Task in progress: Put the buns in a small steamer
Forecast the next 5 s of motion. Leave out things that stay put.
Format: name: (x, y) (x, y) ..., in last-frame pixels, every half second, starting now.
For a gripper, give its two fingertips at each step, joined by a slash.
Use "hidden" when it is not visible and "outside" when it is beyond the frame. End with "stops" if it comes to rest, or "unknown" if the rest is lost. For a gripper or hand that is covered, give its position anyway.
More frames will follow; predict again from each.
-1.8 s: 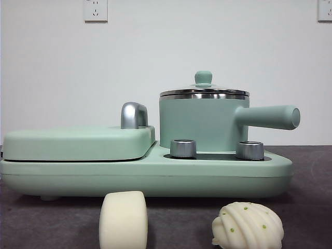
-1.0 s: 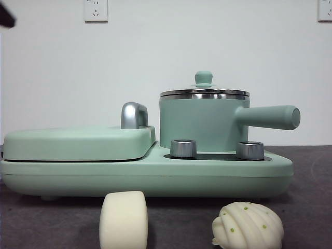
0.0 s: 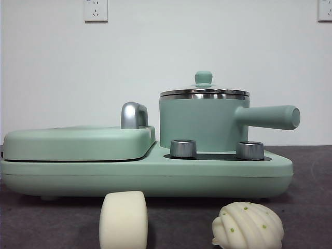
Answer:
glass lid with green knob: (204, 86) (204, 86) (204, 86) (204, 86) (204, 86) (204, 86) (204, 86) (204, 86) (204, 85) (187, 75) (145, 64)
left gripper: outside (50, 18)/(54, 15) (63, 21)/(67, 18) (97, 31)/(114, 7) (131, 50)/(161, 19) (156, 63)/(192, 41) (185, 78)/(220, 65) (194, 82)/(215, 77) (195, 82)/(211, 79) (179, 69)/(193, 66) (139, 57)/(151, 55)

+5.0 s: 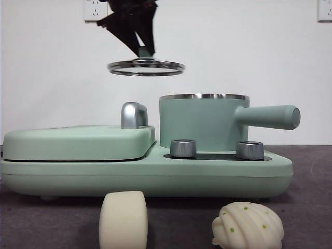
glass lid with green knob: (146, 64) (109, 67) (87, 68) (87, 69) (87, 69) (87, 69) (87, 69) (83, 69) (82, 69) (82, 69) (86, 69)
plain white steamed bun: (123, 222) (123, 222) (124, 220) (127, 190) (147, 115) (188, 87) hidden hidden hidden hidden hidden
left gripper: (140, 57)/(153, 54) (104, 59)/(116, 58) (82, 62)/(95, 61) (82, 62)/(95, 61) (82, 62)/(95, 61) (82, 62)/(95, 61) (82, 62)/(95, 61) (78, 62)/(91, 61) (77, 62)/(90, 61) (78, 62)/(91, 61) (81, 62)/(94, 61)
right gripper: outside (212, 9)/(262, 64) (85, 160)/(167, 170) (103, 161)/(154, 161) (135, 112)/(158, 107) (180, 85)/(197, 83) (189, 110)/(206, 108) (175, 98)/(210, 102) (225, 49)/(269, 36) (239, 87)/(288, 80) (219, 192)/(272, 188)

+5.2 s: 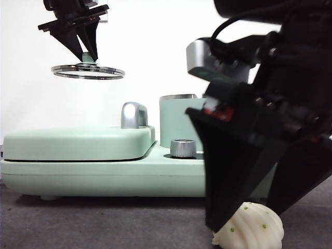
glass lid with green knob: (88, 69) (89, 69) (92, 69) (98, 68) (99, 68) (99, 68) (102, 68) (118, 66) (153, 61) (187, 54) (200, 71)
twisted bun with green flecks: (248, 228) (241, 178) (227, 84) (222, 79) hidden hidden hidden hidden hidden hidden hidden
left gripper: (83, 62)/(96, 60) (84, 62)/(96, 60) (87, 61)/(100, 60) (93, 61)/(106, 60) (94, 61)/(107, 60) (94, 61)/(107, 60) (97, 61)/(110, 59) (112, 59)/(125, 57) (146, 53)/(160, 51) (177, 45)/(193, 42) (189, 62)/(206, 58)
right gripper: (214, 231)/(269, 218) (229, 191)/(260, 177) (217, 88)/(240, 81) (216, 94)/(230, 89) (213, 107)/(230, 104) (205, 109)/(229, 107) (204, 52)/(236, 56) outside outside outside outside

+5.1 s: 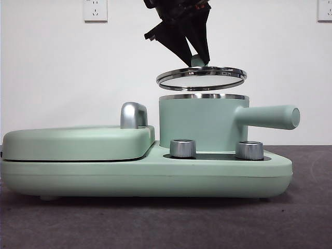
glass lid with green knob: (201, 76) (205, 81) (205, 85) stops
left gripper: (191, 67)/(208, 63) (195, 75)/(211, 71) (196, 80)/(212, 77) (196, 82)/(212, 79) (186, 75)/(209, 67) (171, 63)/(206, 49) outside outside outside outside outside

